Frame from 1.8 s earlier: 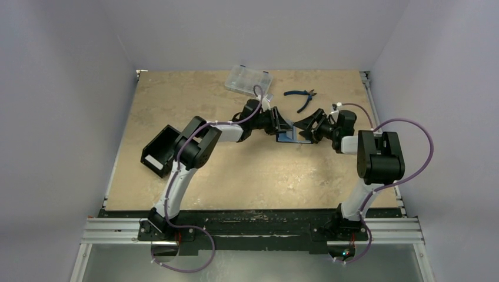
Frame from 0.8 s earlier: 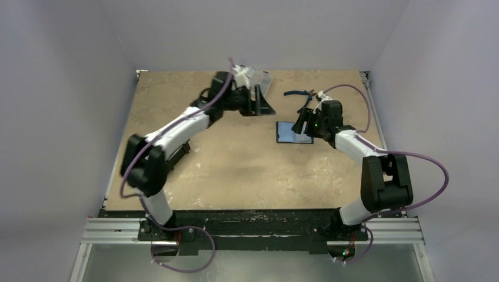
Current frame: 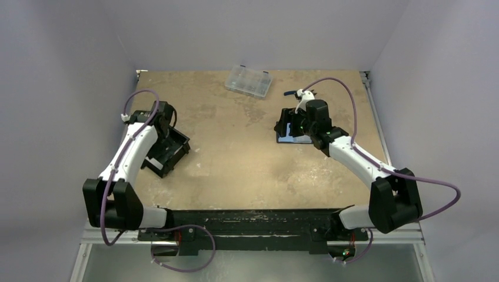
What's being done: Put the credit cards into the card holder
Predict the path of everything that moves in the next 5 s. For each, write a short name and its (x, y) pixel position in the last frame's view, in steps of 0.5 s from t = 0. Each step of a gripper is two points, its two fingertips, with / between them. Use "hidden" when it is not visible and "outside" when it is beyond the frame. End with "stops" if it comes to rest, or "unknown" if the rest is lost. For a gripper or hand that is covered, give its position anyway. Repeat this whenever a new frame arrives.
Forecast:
black card box: (165, 150) (165, 150) (165, 150) (165, 152) (164, 152) (164, 153) (164, 153) (163, 153) (161, 156) (155, 160) (152, 158)
robot's left gripper: (142, 168)/(161, 153) (141, 170)/(157, 154) (144, 174)/(158, 160) (144, 173)/(155, 161) (146, 167)/(152, 161) (142, 168)/(154, 157) (145, 172)/(157, 162) (147, 169)/(154, 163) (149, 167)/(152, 165) (150, 164)/(151, 163) (141, 133)/(142, 132)

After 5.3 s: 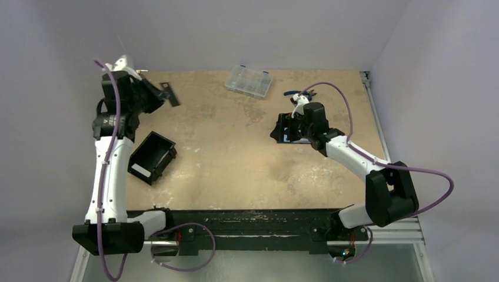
black credit card: (170, 94) (246, 105) (283, 129) (288, 132) (288, 133) (289, 133) (291, 133) (293, 131) (297, 130) (302, 129) (304, 130)
robot's left gripper: (167, 95)/(168, 94) (250, 104)/(251, 104) (278, 128)/(278, 128) (285, 130)/(285, 130) (286, 132)/(286, 132) (286, 133)/(287, 133) (287, 132)/(288, 132) (289, 129)/(289, 129) (293, 130)/(294, 129) (298, 129)/(298, 128) (298, 129)/(303, 128)
robot's right gripper: (271, 134)/(284, 132) (282, 135)/(289, 134) (304, 125)/(311, 130) (308, 131)/(310, 132) stops

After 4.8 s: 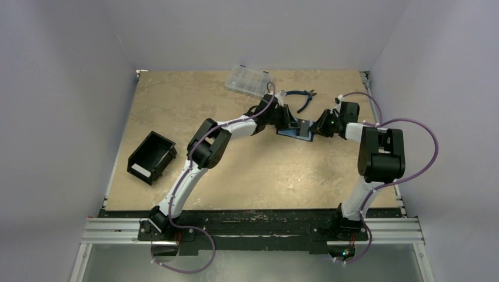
robot's left gripper: (298, 128)/(300, 128) (298, 130)/(305, 130) (299, 130)/(306, 131) (301, 131)/(309, 133) (294, 134)/(305, 135) (298, 134)/(309, 134) (299, 137)/(310, 138) (259, 125)/(273, 127) (149, 147)/(173, 136) (132, 183)/(150, 166) (127, 184)/(143, 167)
robot's right gripper: (309, 129)/(311, 130) (310, 125)/(314, 128) (310, 126)/(316, 130) (307, 118)/(313, 122) (307, 124)/(315, 128) (306, 125)/(314, 129) (304, 125)/(312, 129) (298, 126)/(311, 129) (282, 124)/(294, 124) (277, 121)/(288, 121) (272, 124)/(283, 124)

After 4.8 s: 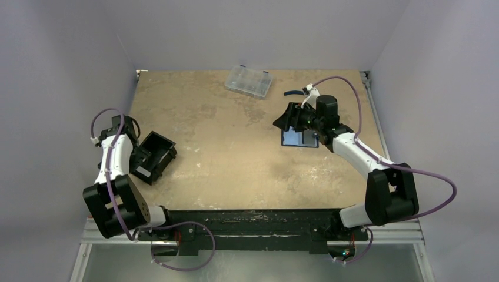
black card box: (151, 157) (151, 157) (152, 159) (151, 162) (145, 167) (143, 168) (147, 165) (159, 153) (168, 143) stops
black credit card: hidden hidden hidden hidden hidden hidden hidden hidden (166, 132) (191, 107) (247, 108)
robot's left gripper: (125, 185)/(142, 167) (130, 186)/(146, 168) (131, 186)/(145, 171) (133, 183)/(141, 174) (136, 175)/(137, 174) (144, 166)/(145, 166) (152, 155)/(153, 154) (175, 142)/(175, 142) (174, 132)/(174, 132) (181, 103)/(181, 103) (252, 111)/(252, 111)
robot's right gripper: (274, 123)/(285, 122) (271, 126)/(282, 126) (271, 126)/(282, 126) (271, 126)/(282, 126) (271, 126)/(282, 126) (271, 126)/(282, 126) (271, 126)/(282, 126) (271, 126)/(282, 126) (272, 126)/(283, 126) (270, 129)/(282, 128) (266, 121)/(271, 116)

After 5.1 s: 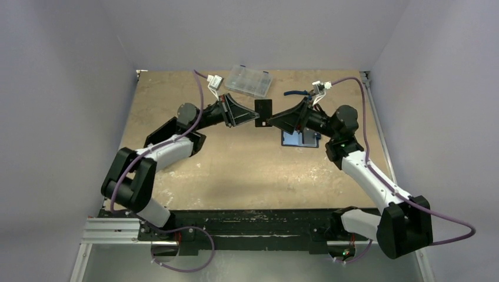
black credit card: (264, 113) (280, 112) (296, 114) (310, 125) (312, 129) (310, 131) (307, 133) (306, 134) stops
robot's left gripper: (259, 114)/(259, 114) (263, 117)/(263, 117) (262, 120)/(269, 117) (280, 142)/(283, 141) (293, 140)/(294, 140) stops
robot's right gripper: (269, 120)/(272, 116) (273, 120)/(273, 120) (311, 115)/(311, 115) (314, 127)/(314, 127) (315, 132)/(315, 132) (312, 132)/(312, 132) (308, 135)/(308, 135) (306, 136)/(306, 136) (305, 138)/(305, 138) stops

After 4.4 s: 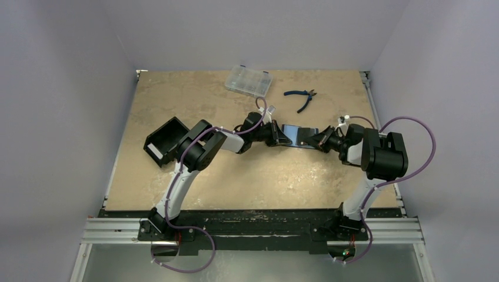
robot's right gripper: (305, 139)/(305, 139) (305, 140)/(305, 140) (305, 141)/(305, 141) (303, 139)/(303, 139) (302, 136)/(306, 139) (302, 135)/(308, 138) (296, 136)/(307, 138) (290, 135)/(303, 136) (290, 136)/(305, 136) (291, 131)/(303, 132) (294, 134)/(302, 135)

